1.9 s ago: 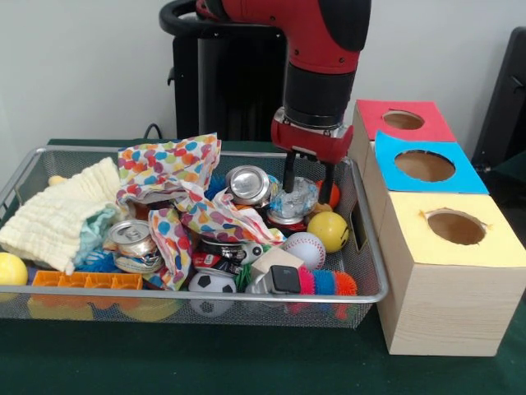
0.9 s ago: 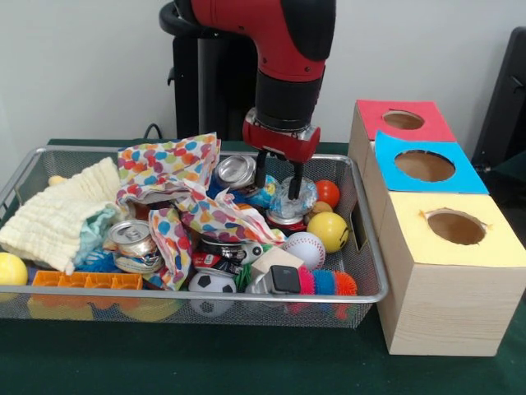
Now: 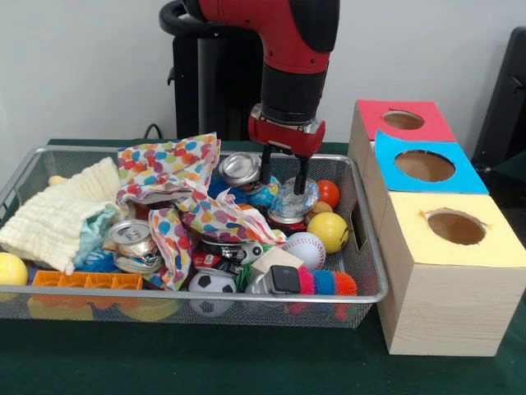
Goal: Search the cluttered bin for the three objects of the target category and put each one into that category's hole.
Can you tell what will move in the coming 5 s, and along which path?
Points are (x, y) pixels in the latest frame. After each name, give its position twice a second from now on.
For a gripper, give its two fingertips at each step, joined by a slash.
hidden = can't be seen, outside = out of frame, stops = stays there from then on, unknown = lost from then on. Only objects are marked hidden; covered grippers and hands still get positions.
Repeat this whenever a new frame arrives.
crushed clear plastic bottle: (295, 198) (297, 197) (297, 197) (302, 193) (306, 191) (306, 191) (302, 192) (299, 197) (299, 199) (298, 201) (298, 203)
crushed silver can: (241, 171) (244, 173) (242, 179) (246, 181) (248, 183) (248, 183) (247, 183) (244, 184) (243, 184) stops
white baseball: (303, 253) (303, 253) (303, 253) (309, 255) (321, 259) (330, 261) stops
gripper: (291, 189)/(266, 182) (294, 191)/(269, 183) (295, 195)/(270, 188) (306, 195)/(281, 189) (308, 193)/(283, 187) (308, 193)/(283, 187) (303, 197)/(279, 191) (300, 201)/(276, 195) (301, 203)/(276, 198) (300, 205)/(276, 201) (300, 207)/(275, 205)

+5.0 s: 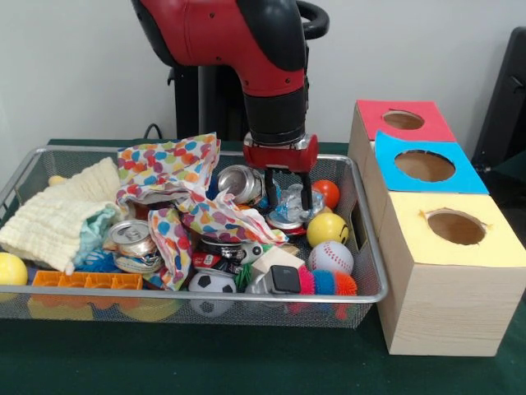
crushed clear plastic bottle: (298, 203) (298, 204) (303, 204) (316, 209) (322, 209) (323, 207) (328, 200) (326, 199) (319, 196) stops
gripper: (300, 207)/(275, 205) (300, 208)/(276, 207) (305, 207)/(281, 208) (338, 232)/(315, 234) (339, 231)/(315, 234) (338, 231)/(317, 234) (335, 238)/(335, 238) (334, 238)/(334, 238) (345, 205)/(345, 205) (359, 144)/(359, 144) (351, 119)/(351, 119)

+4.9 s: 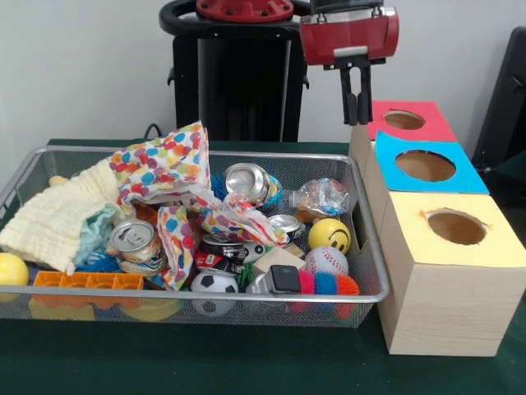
gripper: (354, 122)/(354, 122) (343, 117)/(343, 117) (333, 132)/(333, 132) (304, 150)/(304, 150) (280, 145)/(280, 145) (327, 146)/(327, 146) (356, 152)/(356, 152) (367, 153)/(340, 156) (366, 154)/(340, 157) stops

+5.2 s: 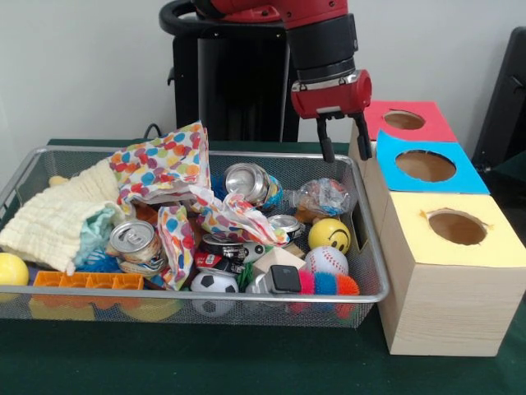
crushed silver can: (247, 184) (247, 184) (247, 184) (247, 184) (247, 184) (247, 184) (247, 184) (247, 184) (247, 184) (243, 184) (234, 169)
gripper: (358, 157)/(332, 159) (353, 159)/(326, 161) (348, 165)/(323, 167) (349, 167)/(323, 170) (343, 167)/(318, 170) (339, 166)/(314, 169) (334, 171)/(309, 174) (323, 182)/(298, 184) (319, 191)/(294, 193) (304, 197)/(279, 198) (290, 197)/(266, 196)

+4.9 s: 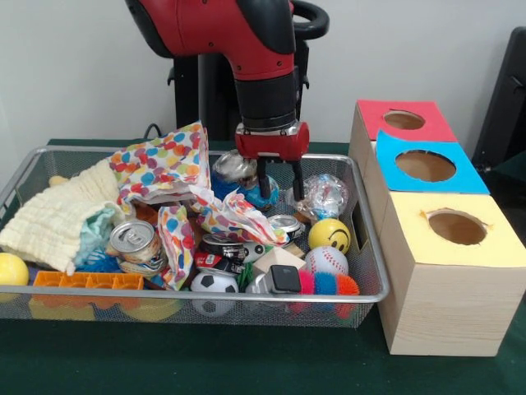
gripper: (293, 197)/(269, 196) (283, 198)/(259, 196) (278, 196)/(255, 196) (300, 180)/(278, 183) (337, 174)/(315, 181) (359, 172)/(337, 179) (358, 174)/(336, 182) (357, 172)/(334, 180) (350, 170)/(327, 178) stops

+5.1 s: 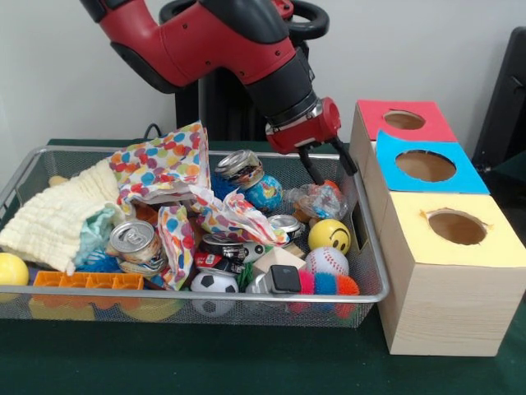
crushed clear plastic bottle: (318, 202) (316, 202) (315, 205) (314, 206) (313, 205) (309, 204) (305, 203) (302, 202) (298, 200) (294, 199) (289, 198)
gripper: (348, 174)/(325, 182) (344, 180)/(321, 188) (341, 183)/(318, 191) (340, 185)/(316, 192) (338, 185)/(315, 192) (332, 186)/(309, 192) (323, 187)/(300, 193) (319, 187)/(296, 192) (313, 187)/(290, 192) (308, 186)/(284, 190) (301, 186)/(277, 190)

